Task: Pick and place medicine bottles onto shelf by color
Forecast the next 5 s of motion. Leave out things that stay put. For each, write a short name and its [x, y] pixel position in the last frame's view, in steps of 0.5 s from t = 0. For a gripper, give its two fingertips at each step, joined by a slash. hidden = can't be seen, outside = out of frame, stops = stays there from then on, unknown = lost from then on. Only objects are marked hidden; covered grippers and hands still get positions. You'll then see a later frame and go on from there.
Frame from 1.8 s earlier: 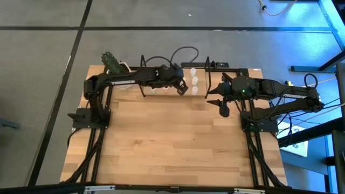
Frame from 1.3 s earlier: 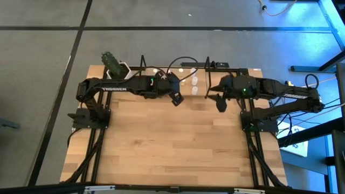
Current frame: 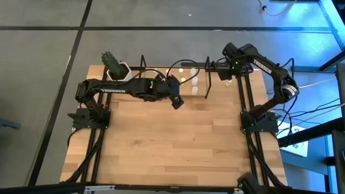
robot's left gripper: [177, 89]/[177, 89] [178, 89]/[178, 89] [178, 88]/[178, 88] [178, 88]/[178, 88] [178, 88]/[178, 88] [178, 88]/[178, 88] [178, 88]/[178, 88] [177, 87]/[177, 87] [177, 88]/[177, 88] [177, 92]/[177, 92] [178, 99]/[178, 99]
robot's right gripper: [229, 80]/[236, 79] [227, 81]/[234, 80] [226, 80]/[233, 79] [227, 81]/[233, 79] [226, 83]/[232, 81] [227, 81]/[231, 80] [227, 82]/[230, 81] [227, 86]/[230, 84] [226, 100]/[228, 97] [214, 118]/[214, 114] [203, 124]/[201, 120]

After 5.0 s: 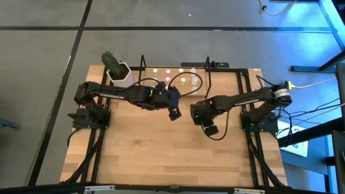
robot's left gripper: [178, 99]/[178, 99] [177, 102]/[177, 102] [177, 102]/[177, 102] [177, 102]/[177, 102] [177, 102]/[177, 102] [175, 103]/[175, 103] [176, 106]/[176, 106] [184, 113]/[184, 113] [190, 120]/[190, 120] [191, 122]/[191, 122] [192, 122]/[192, 122]
robot's right gripper: [203, 124]/[201, 120] [203, 125]/[201, 121] [202, 126]/[201, 121] [203, 127]/[201, 120] [203, 127]/[200, 120] [203, 124]/[201, 116] [208, 116]/[207, 108] [215, 108]/[214, 100] stops

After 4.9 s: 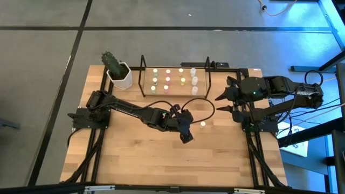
robot's left gripper: [192, 122]/[192, 122] [194, 122]/[194, 122] [195, 120]/[195, 120] [193, 117]/[196, 122] [192, 114]/[197, 123] [193, 117]/[197, 126] [197, 119]/[199, 128] [198, 122]/[200, 131] stops

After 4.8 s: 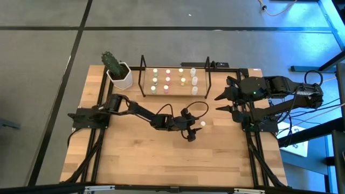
yellow medicine bottle with white cap: [203, 124] [203, 124] [203, 124] [203, 125] [203, 124] [200, 115] [192, 103] [185, 98] [183, 91] [182, 89] [181, 88]
robot's left gripper: [199, 120]/[202, 128] [204, 121]/[206, 130] [204, 121]/[206, 129] [204, 122]/[206, 127] [204, 123]/[205, 127] [201, 115]/[203, 118] [192, 99]/[195, 102] [185, 96]/[188, 97] [182, 87]/[186, 89] stops
robot's right gripper: [216, 109]/[215, 100] [215, 109]/[214, 100] [215, 109]/[214, 100] [215, 109]/[214, 100] [215, 109]/[214, 100] [215, 109]/[214, 100] [215, 109]/[214, 100] [215, 109]/[214, 100] [215, 109]/[214, 100] [214, 95]/[216, 87] [214, 95]/[216, 87]

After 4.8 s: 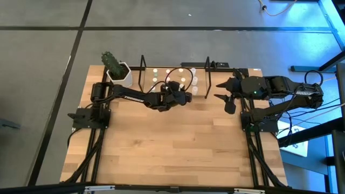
robot's left gripper: [181, 85]/[185, 86] [180, 86]/[183, 87] [181, 88]/[184, 88] [181, 88]/[185, 88] [181, 87]/[185, 88] [181, 87]/[185, 88] [181, 87]/[185, 88] [179, 86]/[186, 88] [179, 84]/[187, 86] [172, 79]/[178, 82] [152, 94]/[152, 94]

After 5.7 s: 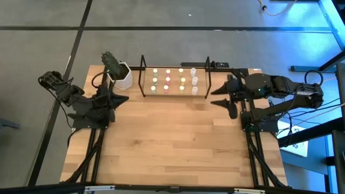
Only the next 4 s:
robot's left gripper: [130, 98]/[130, 98] [125, 101]/[125, 101] [127, 105]/[127, 105] [129, 107]/[129, 107] [128, 106]/[128, 106] [129, 103]/[129, 104] stops
robot's right gripper: [210, 102]/[211, 93] [213, 114]/[210, 105] [239, 106]/[235, 97] [247, 107]/[243, 99] [245, 106]/[243, 101] [243, 105]/[243, 104] [229, 109]/[229, 109] [221, 114]/[221, 113] [219, 115]/[219, 115]

